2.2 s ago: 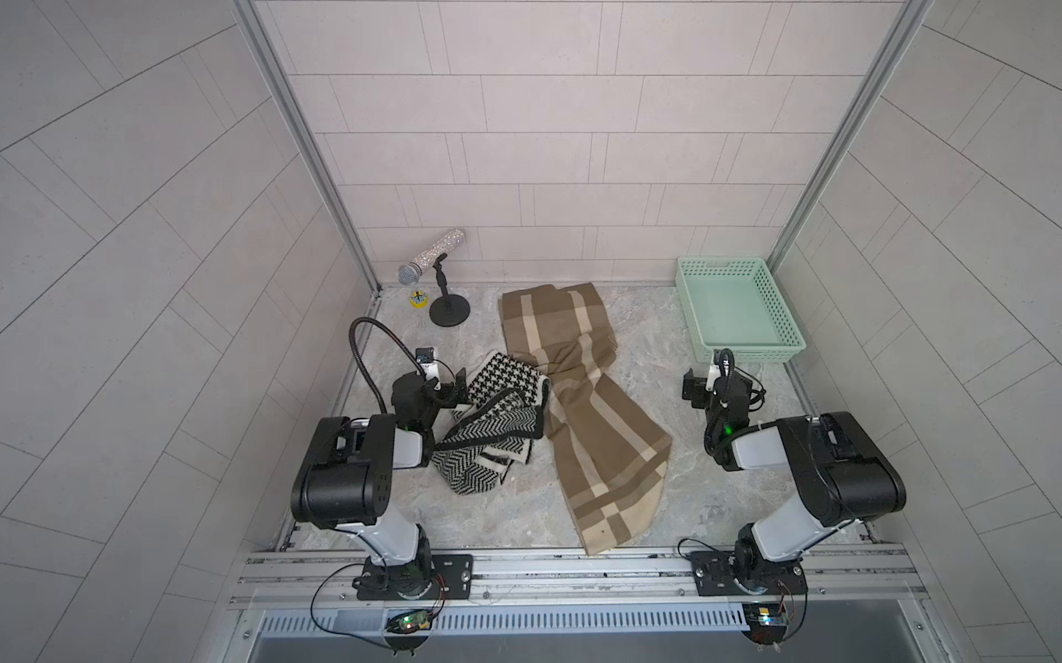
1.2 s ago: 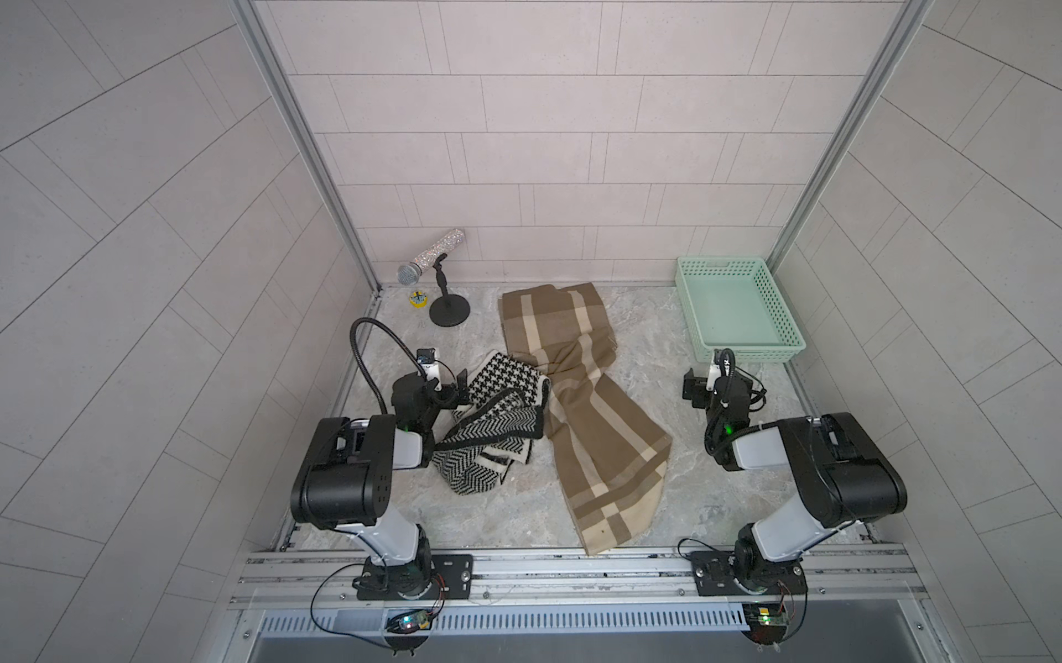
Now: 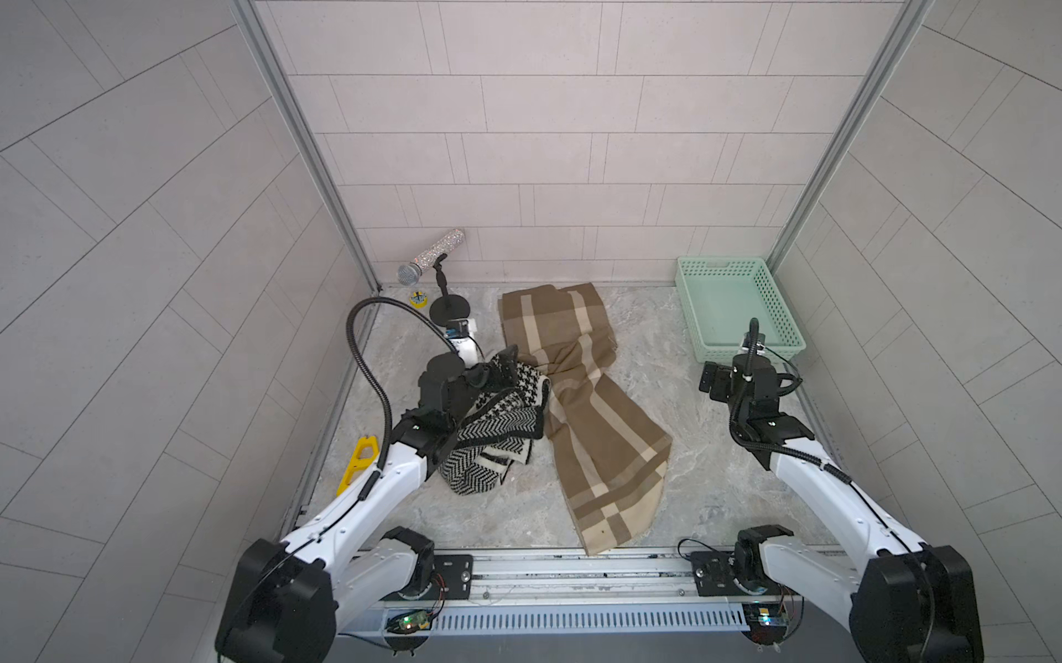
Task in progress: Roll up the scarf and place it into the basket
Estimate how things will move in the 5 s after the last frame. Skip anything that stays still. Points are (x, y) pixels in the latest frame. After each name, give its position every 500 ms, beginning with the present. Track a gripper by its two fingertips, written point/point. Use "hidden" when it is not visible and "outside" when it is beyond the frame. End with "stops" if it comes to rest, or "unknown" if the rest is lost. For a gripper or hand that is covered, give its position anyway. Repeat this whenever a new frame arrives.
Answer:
brown plaid scarf: (586, 413) (586, 413) (584, 413) (581, 413) (579, 413) (577, 408) (575, 406) (574, 404) (574, 402) (574, 397) (573, 387)
black and white patterned scarf: (491, 423) (491, 422) (473, 403) (442, 375) stops
left gripper: (488, 351)/(516, 346) (501, 416)/(522, 422) (477, 415)/(492, 420) (461, 388)/(474, 392) (508, 406)/(519, 411) (559, 487)/(571, 511) (604, 528)/(609, 553) (613, 527)/(617, 548) (618, 525)/(621, 540) (632, 524)/(636, 533) (622, 505)/(626, 511)
right gripper: (705, 365)/(735, 366) (701, 395)/(722, 404) (680, 428)/(682, 451) (661, 443)/(659, 467) (654, 438)/(654, 456) (631, 418)/(632, 428) (623, 412)/(625, 422) (623, 410)/(625, 420) (633, 408)/(634, 417) (634, 406)/(636, 416) (647, 403)/(650, 416)

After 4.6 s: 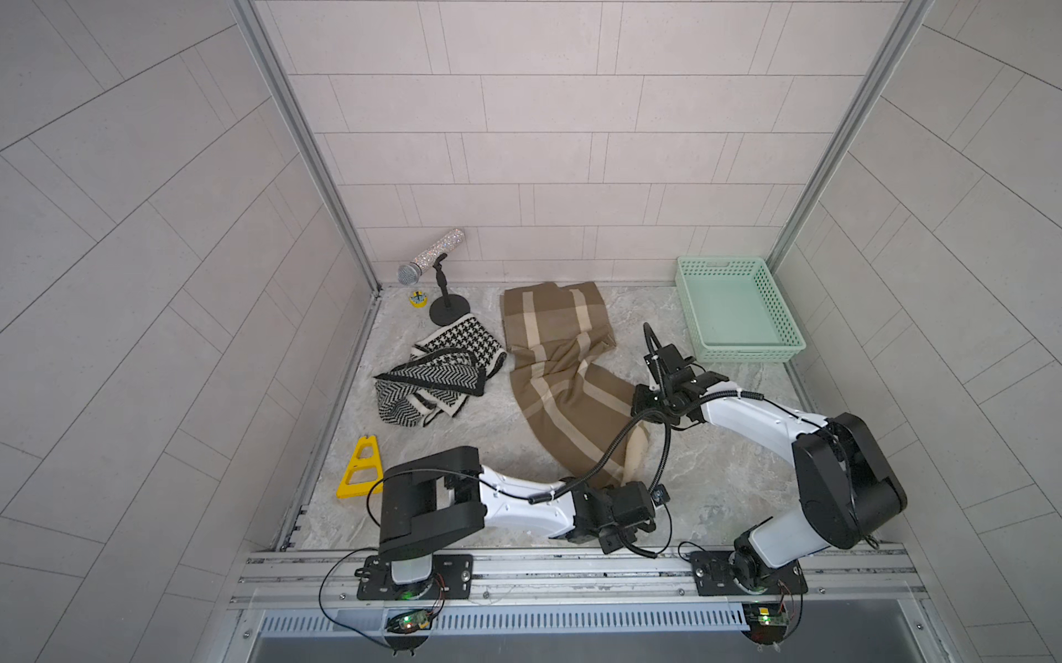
brown plaid scarf: (574, 396) (573, 385) (569, 377) (566, 370) (563, 370) (563, 370) (563, 370) (573, 359) (598, 376) (609, 410) (607, 414)
left gripper: (636, 524)/(639, 532) (619, 501)/(622, 506) (591, 440)/(594, 444) (563, 380)/(566, 383) (559, 388)/(562, 391) (556, 391)/(560, 394) (553, 389)/(557, 392) (529, 379)/(531, 383) (540, 386)/(540, 392) (539, 406)/(539, 413) (534, 399)/(535, 406)
right gripper: (634, 406)/(636, 416) (650, 403)/(654, 416) (655, 416)/(660, 430) (660, 429)/(667, 444) (627, 419)/(632, 432) (615, 418)/(619, 425) (622, 412)/(625, 419) (686, 396)/(690, 403) (779, 401)/(780, 407) (749, 401)/(750, 408) (698, 360)/(700, 367)

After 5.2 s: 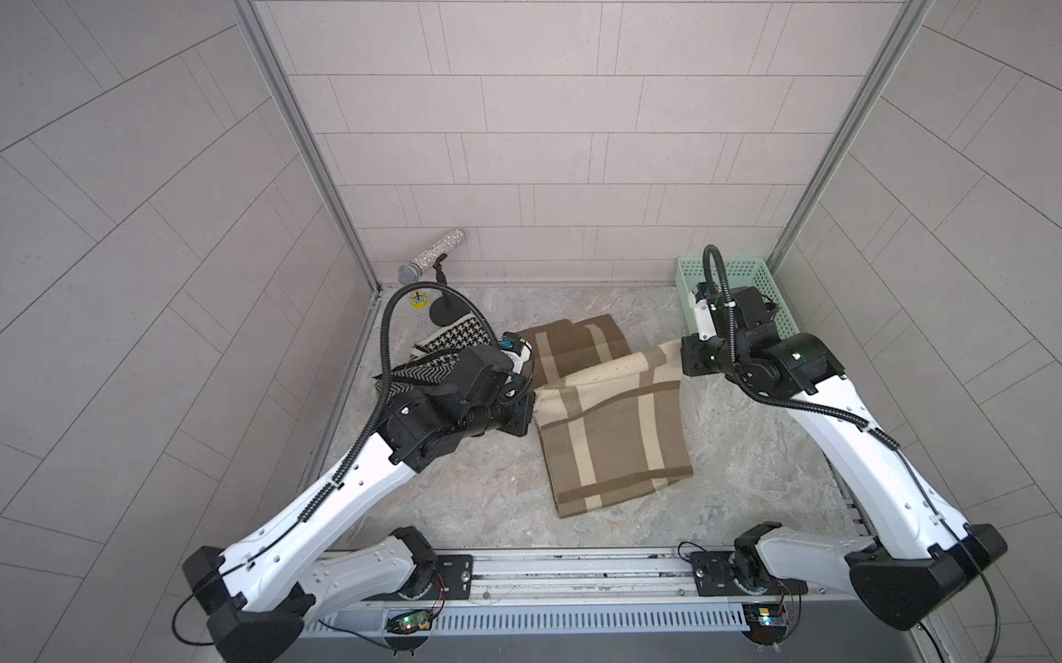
brown plaid scarf: (606, 413) (607, 410) (601, 405) (597, 400) (596, 400) (594, 401) (597, 401) (597, 396) (589, 381) stops
left gripper: (533, 394)/(534, 401) (538, 375)/(539, 381) (529, 357)/(531, 363) (523, 348)/(527, 353) (519, 348)/(526, 351) (515, 348)/(525, 350) (524, 367)/(535, 368) (528, 371)/(541, 371) (519, 342)/(536, 341) (502, 349)/(518, 342) (465, 365)/(481, 356)
right gripper: (682, 343)/(684, 350) (661, 322)/(663, 328) (639, 309)/(641, 315) (627, 304)/(630, 311) (622, 307)/(627, 313) (616, 310)/(624, 315) (647, 375)/(653, 383) (658, 427)/(663, 436) (624, 443)/(631, 452) (602, 455)/(610, 466) (565, 452)/(577, 465)

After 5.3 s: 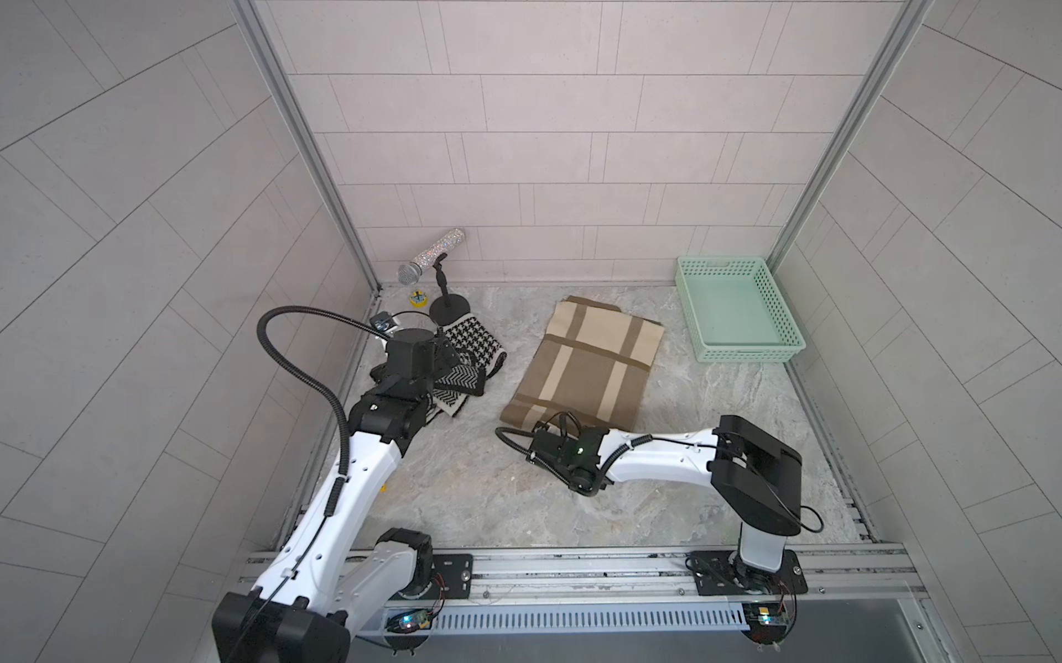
left gripper: (440, 363)/(458, 355) (449, 367)/(465, 361) (484, 382)/(493, 385) (518, 397)/(521, 410) (516, 412)/(518, 422) (522, 431)/(523, 450) (544, 411)/(543, 428) (547, 408)/(544, 419) stops
right gripper: (534, 446)/(548, 457) (532, 444)/(544, 454) (553, 429)/(563, 437) (575, 415)/(582, 420) (573, 440)/(579, 445) (573, 437)/(579, 441) (575, 434)/(582, 438) (590, 437)/(599, 441) (603, 447)/(614, 453) (616, 439)/(624, 444) (609, 450)/(623, 461)

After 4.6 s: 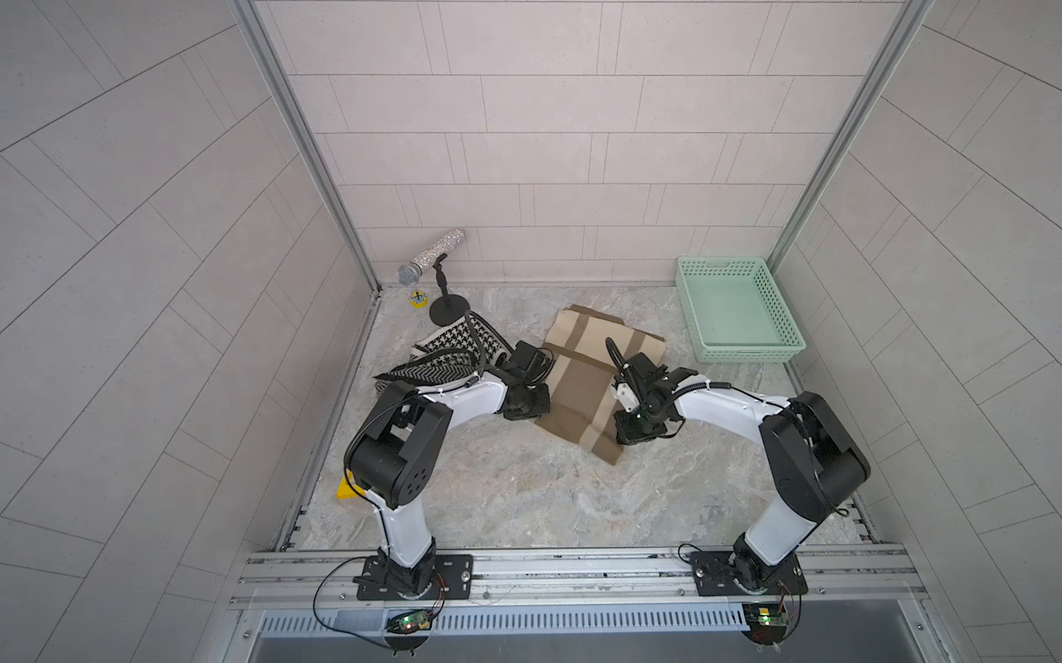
left gripper: (544, 408)/(541, 416) (544, 406)/(541, 415) (543, 405)/(540, 413) (536, 401)/(533, 410) (530, 401)/(527, 410) (526, 405)/(522, 413) (521, 408)/(518, 416) (517, 405)/(513, 415) (516, 403)/(511, 413) stops
right gripper: (617, 438)/(626, 443) (608, 452)/(623, 463) (577, 458)/(594, 474) (566, 451)/(582, 465) (565, 448)/(579, 459) (564, 450)/(576, 459) (563, 453)/(574, 459) (544, 456)/(556, 465) (516, 464)/(526, 480) (518, 453)/(528, 468) (554, 445)/(564, 453)

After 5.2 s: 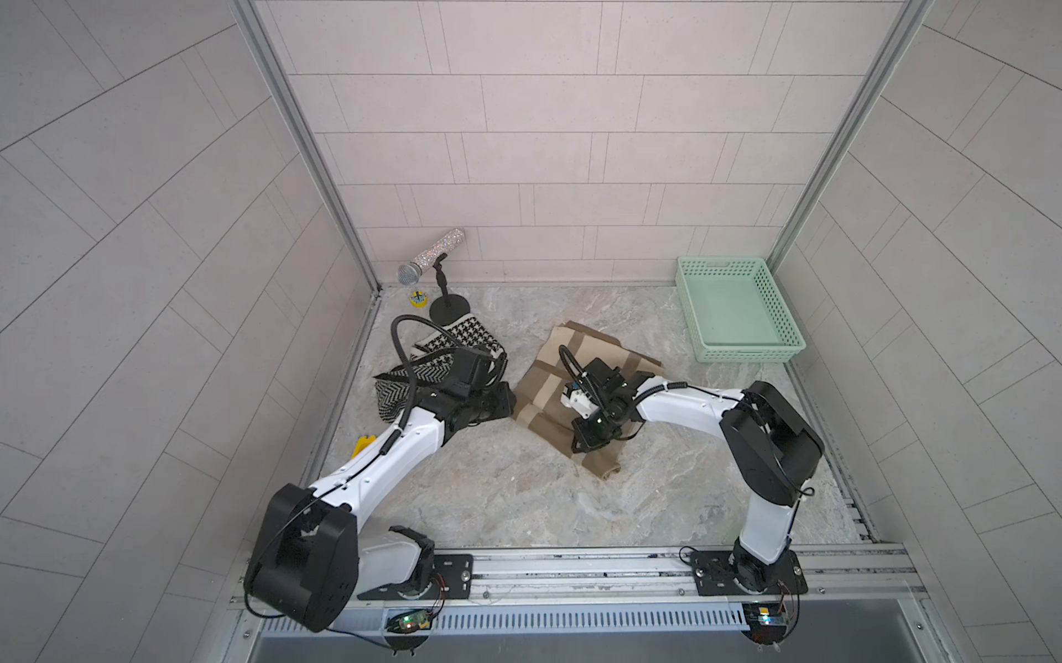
left gripper: (514, 401)/(511, 414) (539, 403)/(538, 416) (546, 403)/(543, 416) (546, 403)/(543, 416) (546, 403)/(543, 416) (537, 387)/(534, 400) (524, 388)/(521, 403) (538, 411)/(534, 428) (544, 401)/(541, 413) stops
right gripper: (573, 446)/(581, 451) (573, 448)/(581, 451) (582, 438)/(592, 443) (558, 454)/(574, 469) (524, 456)/(538, 471) (554, 451)/(568, 465) (573, 446)/(581, 452) (568, 449)/(576, 454) (568, 446)/(577, 451) (540, 449)/(553, 460) (520, 452)/(533, 467)

